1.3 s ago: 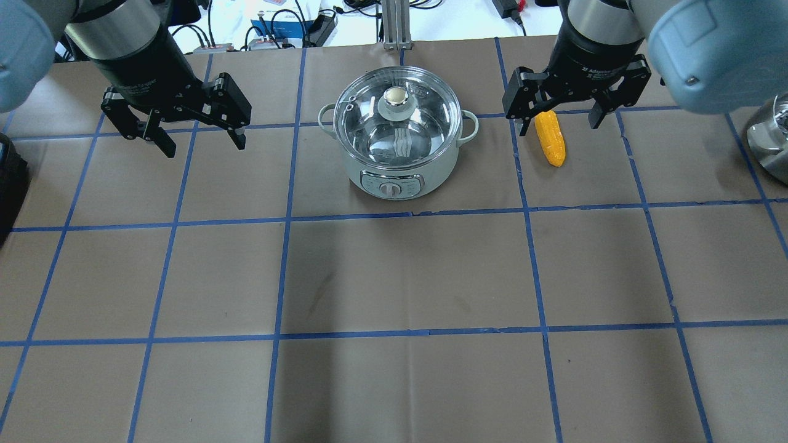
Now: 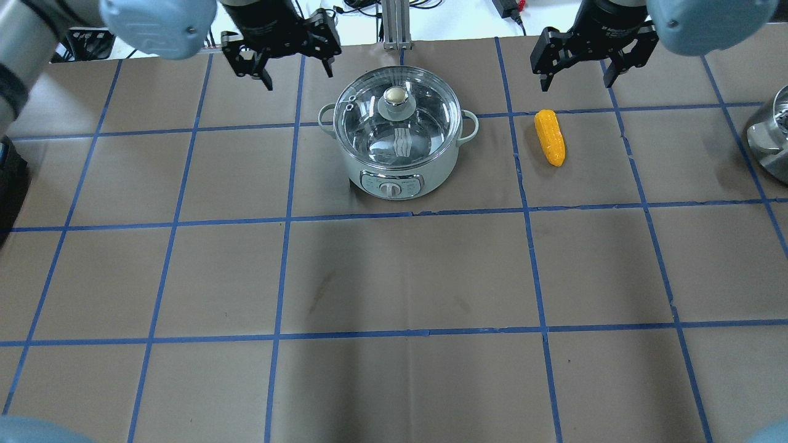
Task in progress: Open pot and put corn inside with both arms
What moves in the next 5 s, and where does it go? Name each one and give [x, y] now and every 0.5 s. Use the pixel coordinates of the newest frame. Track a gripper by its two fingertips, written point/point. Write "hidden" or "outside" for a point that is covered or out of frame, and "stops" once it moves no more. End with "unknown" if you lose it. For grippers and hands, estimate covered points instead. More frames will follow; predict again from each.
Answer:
glass pot lid: [398, 116] [398, 116] [398, 116] [398, 116] [385, 104] [346, 97] [236, 118] [233, 147] [238, 166] stops
yellow corn cob: [550, 138] [550, 138] [551, 137] [555, 129] [568, 109] [557, 91] [460, 81] [416, 104] [400, 125] stops
robot's left gripper: [276, 87]/[331, 74] [363, 86]/[410, 73] [371, 96]/[417, 83] [373, 102]/[417, 91] [385, 99]/[409, 93] [327, 67]/[355, 61] [219, 99]/[244, 95] [214, 140]/[235, 137] [216, 152]/[244, 147] [191, 132]/[235, 124] [185, 111]/[241, 106]
robot's right gripper: [544, 88]/[601, 85] [542, 122]/[582, 119] [536, 143]/[567, 141] [545, 135]/[560, 134] [565, 98]/[585, 97] [552, 93]/[572, 93] [446, 81]/[466, 81] [393, 103]/[411, 103] [390, 125]/[407, 125] [389, 126]/[418, 125] [408, 92]/[459, 92]

